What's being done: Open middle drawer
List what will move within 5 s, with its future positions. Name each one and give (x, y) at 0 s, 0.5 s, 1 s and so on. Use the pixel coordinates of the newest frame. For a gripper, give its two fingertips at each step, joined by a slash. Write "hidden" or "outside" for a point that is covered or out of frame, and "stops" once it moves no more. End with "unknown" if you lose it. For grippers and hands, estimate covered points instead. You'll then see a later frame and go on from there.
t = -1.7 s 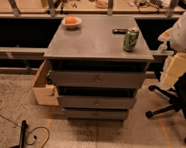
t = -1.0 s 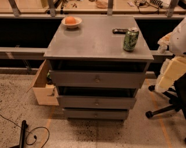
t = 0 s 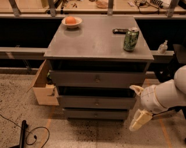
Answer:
robot gripper: (130, 87)/(132, 129) (123, 92)/(127, 133) (120, 95)/(125, 134) (121, 97)/(123, 134) (120, 99)/(120, 130) (120, 96)/(120, 125) (119, 95)/(120, 123) (119, 95)/(120, 123) (118, 95)/(120, 121) (117, 93)/(120, 119) (117, 92)/(120, 118)

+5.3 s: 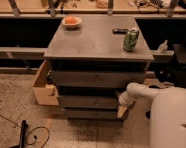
gray wooden drawer: (97, 99) (97, 99) (97, 99) (97, 100) (97, 100) (97, 100) (96, 101) (96, 101) (96, 102) stops
robot gripper: (116, 92)/(119, 117) (115, 94)/(117, 111) (115, 95)/(115, 105) (115, 96)/(115, 106) (115, 97)/(115, 107) (115, 98)/(115, 108) (115, 99)/(115, 108) (115, 101)/(115, 112) (114, 102)/(115, 115) (114, 103)/(115, 117) (113, 105)/(115, 119)

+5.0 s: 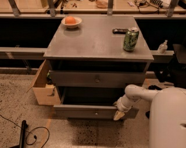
robot gripper: (113, 105)/(115, 119) (113, 106)/(114, 116) (114, 107)/(114, 116) (114, 104)/(116, 120) (115, 100)/(117, 123) (115, 99)/(118, 125) (115, 99)/(118, 125) (115, 103)/(117, 123) (115, 106)/(116, 118) (115, 108)/(116, 115) (115, 109)/(116, 116)

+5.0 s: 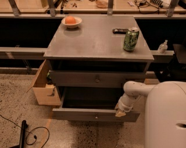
robot gripper: (115, 109)/(116, 116) (115, 109)/(116, 116) (115, 109)/(117, 115) (116, 102)/(117, 114) (117, 97)/(118, 113) (117, 100)/(118, 113) (117, 102)/(118, 112) (120, 103)/(121, 109) (124, 103)/(124, 105) (121, 105)/(122, 107) (118, 103)/(119, 104)

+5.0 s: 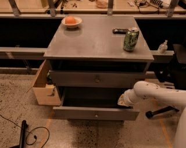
gray wooden drawer: (96, 104) (96, 104) (96, 104) (96, 104) (96, 105) (96, 106) (96, 108) (96, 109) (96, 111) stops
robot gripper: (118, 103)/(119, 104) (116, 102)/(116, 104) (115, 103)/(115, 105) (114, 104)/(115, 106) (114, 107)/(115, 108) (114, 109)/(115, 111) (114, 113)/(115, 114) (113, 116)/(114, 118) (112, 120)/(113, 121) (112, 121)/(113, 122) (112, 122)/(113, 124)

